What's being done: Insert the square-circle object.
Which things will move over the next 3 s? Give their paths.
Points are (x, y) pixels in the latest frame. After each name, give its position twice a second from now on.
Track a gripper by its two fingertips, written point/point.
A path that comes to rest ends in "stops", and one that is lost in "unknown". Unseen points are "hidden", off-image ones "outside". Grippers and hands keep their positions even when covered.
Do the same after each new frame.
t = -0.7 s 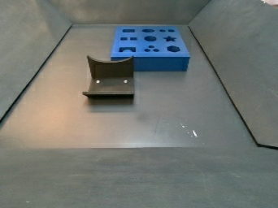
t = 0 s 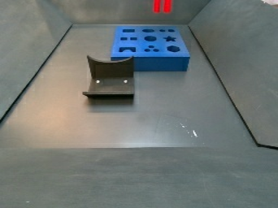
red two-pronged peg: (162, 4) (164, 10) (166, 14) (170, 15) (168, 19) (162, 24) (160, 25)
blue block with shaped holes: (150, 49) (150, 49) (150, 49) (151, 48) (150, 48) (145, 49) (142, 48)
robot gripper: outside outside (158, 12)/(176, 13) (162, 14)/(180, 14) (159, 19)/(177, 19) (153, 25)/(171, 25) (151, 26)/(169, 26)

